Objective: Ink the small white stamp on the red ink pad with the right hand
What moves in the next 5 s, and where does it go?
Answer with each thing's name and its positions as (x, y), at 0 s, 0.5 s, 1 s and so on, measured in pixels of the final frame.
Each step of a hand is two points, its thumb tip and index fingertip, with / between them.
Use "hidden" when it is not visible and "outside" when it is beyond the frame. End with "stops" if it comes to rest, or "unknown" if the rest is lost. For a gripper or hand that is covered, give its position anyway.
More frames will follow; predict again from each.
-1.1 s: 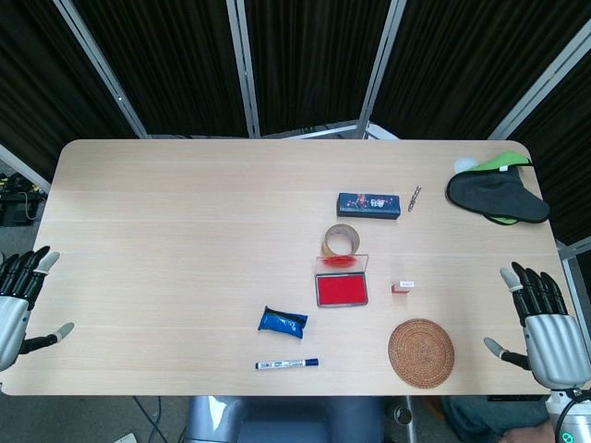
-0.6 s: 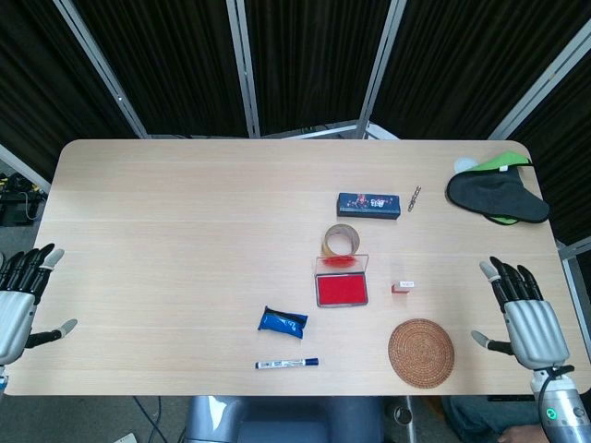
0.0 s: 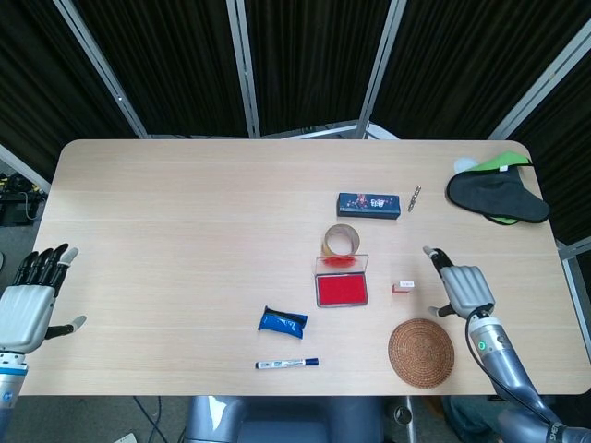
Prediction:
small white stamp: (403, 287) (403, 287) (403, 287) (403, 287) (403, 287) (395, 287) (368, 285) (341, 290) stops
right robot hand: (429, 309)/(425, 248) (420, 299)/(414, 265) (406, 292)/(404, 272) (399, 289)/(399, 276) (398, 288)/(398, 279) (391, 288)/(392, 280) (365, 288)/(363, 277) (338, 292)/(334, 281) stops

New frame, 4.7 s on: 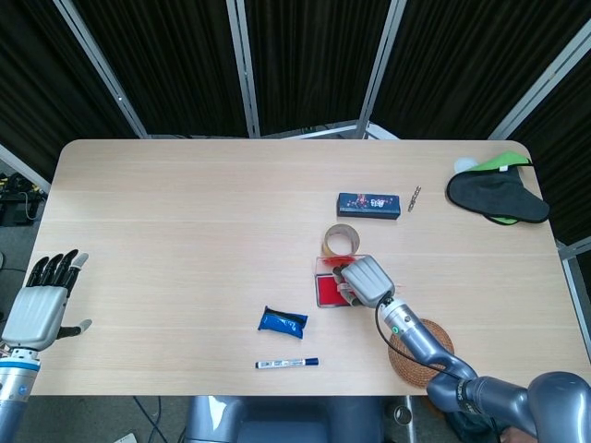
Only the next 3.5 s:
small white stamp: (343, 289) (343, 290) (349, 279) (375, 282) (396, 285) stops
right robot hand: (341, 291)/(336, 281) (340, 292)/(336, 281) (347, 281)/(344, 269) (372, 284)/(370, 274) (393, 287)/(392, 277) (394, 290)/(393, 279) (397, 293)/(391, 270) (433, 304)/(434, 255)

